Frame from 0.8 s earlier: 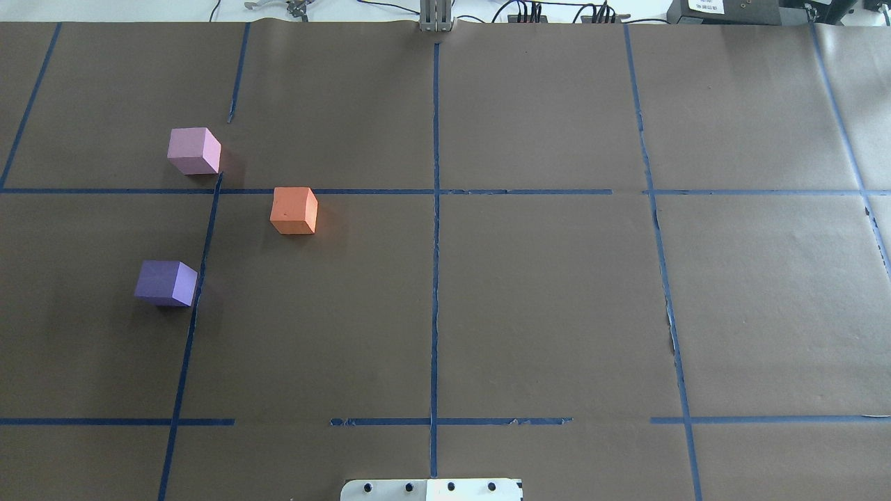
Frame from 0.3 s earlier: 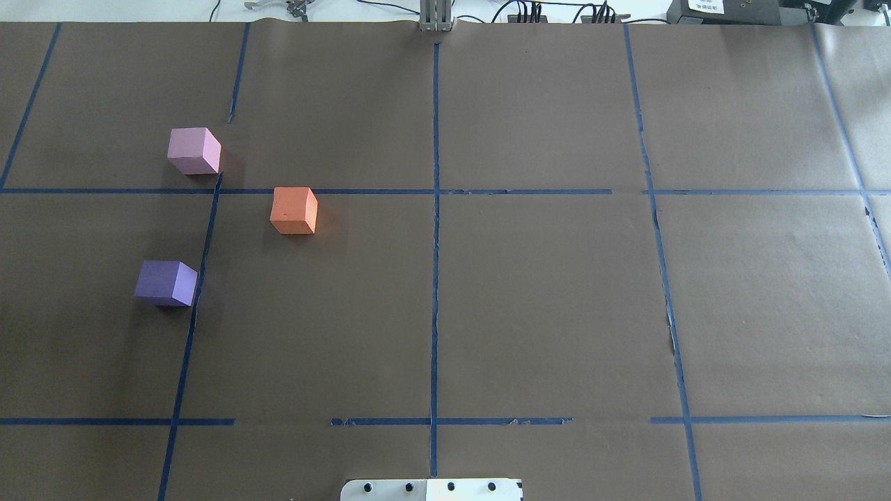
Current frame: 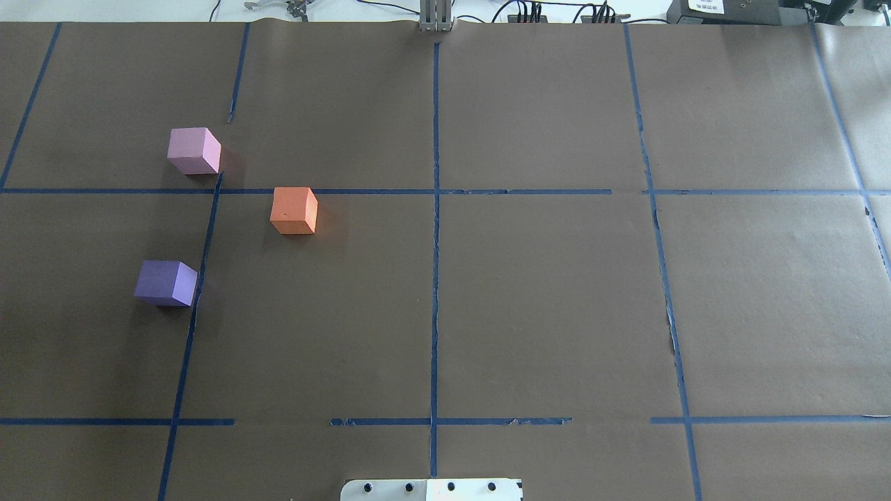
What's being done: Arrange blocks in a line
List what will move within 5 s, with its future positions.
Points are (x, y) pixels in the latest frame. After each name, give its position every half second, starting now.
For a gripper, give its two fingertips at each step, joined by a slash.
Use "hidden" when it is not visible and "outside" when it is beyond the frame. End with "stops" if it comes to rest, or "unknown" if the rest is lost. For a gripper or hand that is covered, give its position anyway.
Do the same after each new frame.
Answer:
orange block: (294, 210) (294, 210) (294, 210) (294, 210) (294, 210) (294, 210) (294, 193) (252, 172) (175, 180) (167, 197) (182, 205)
robot's left gripper: outside outside (124, 135)/(175, 141) (244, 167)/(295, 173) (258, 197)/(309, 197) (268, 210)/(317, 211) (285, 219)/(318, 220) (254, 164)/(288, 164) (151, 195)/(185, 197) (152, 205)/(183, 208) (171, 216)/(201, 217)

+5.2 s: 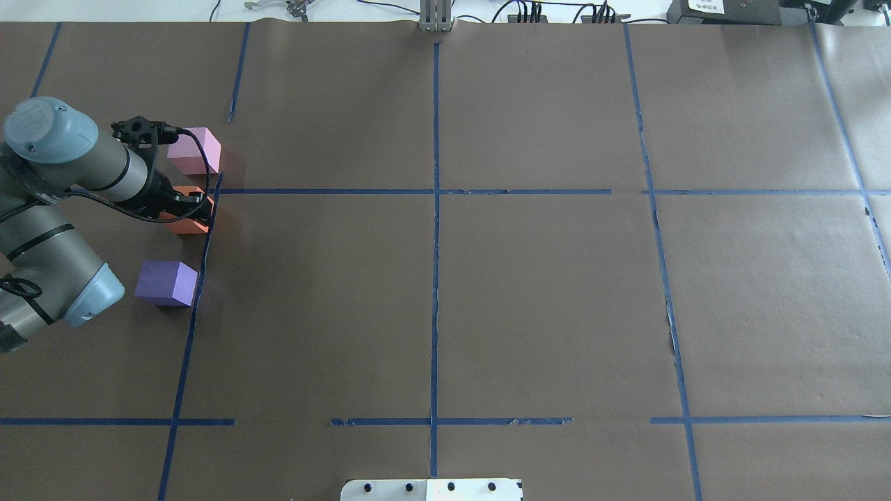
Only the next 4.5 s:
robot's left gripper: (175, 222)/(205, 223) (175, 225)/(205, 226) (162, 223)/(209, 225) (149, 210)/(198, 212) (67, 148)/(126, 151) outside/(9, 117) outside outside outside outside

